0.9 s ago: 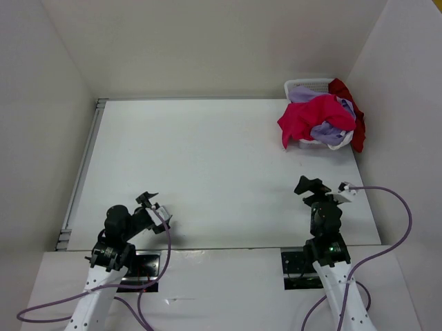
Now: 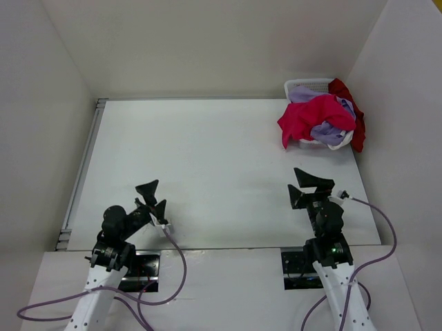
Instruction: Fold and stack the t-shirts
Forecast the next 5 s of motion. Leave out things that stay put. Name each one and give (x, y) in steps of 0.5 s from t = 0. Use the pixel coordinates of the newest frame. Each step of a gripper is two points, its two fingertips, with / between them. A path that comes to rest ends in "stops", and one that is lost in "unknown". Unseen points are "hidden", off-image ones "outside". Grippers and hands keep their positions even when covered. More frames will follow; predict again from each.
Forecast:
bright red t-shirt: (312, 119) (312, 119) (312, 119) (312, 119) (312, 115) (310, 108) (287, 125) (261, 145) (236, 166) (231, 168) (218, 151)
robot's left gripper: (159, 181)/(166, 199) (135, 130)/(152, 151) (155, 134)/(170, 146) (157, 147)/(172, 154) (155, 145)/(170, 152) (151, 136)/(168, 145) (134, 114)/(154, 124) (122, 108)/(144, 117) (157, 128)/(173, 142) (186, 185)/(196, 199) (193, 198)/(193, 198)
robot's right gripper: (295, 169)/(290, 184) (302, 124)/(311, 137) (303, 95)/(327, 102) (301, 106)/(320, 108) (315, 107)/(315, 107) (328, 48)/(328, 48) outside (225, 14)/(225, 14) (255, 74)/(255, 74) (259, 83)/(259, 83) (267, 87)/(267, 87)

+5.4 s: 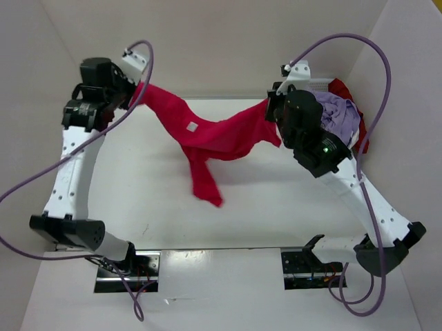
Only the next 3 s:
bright red t-shirt: (207, 136) (178, 139) (193, 152) (200, 157) (200, 157) (198, 131) (195, 95)
robot's left gripper: (129, 91)/(129, 91) (127, 42)/(127, 42) (175, 80)/(191, 96) (167, 153)/(174, 175) (155, 184)/(162, 203) (150, 186)/(150, 186) (92, 52)/(92, 52)
robot's right gripper: (270, 94)/(270, 94) (261, 113)/(261, 113) (265, 133)/(265, 133) (266, 139)/(266, 139) (267, 142)/(267, 142) (274, 137)/(274, 137) (313, 60)/(313, 60)

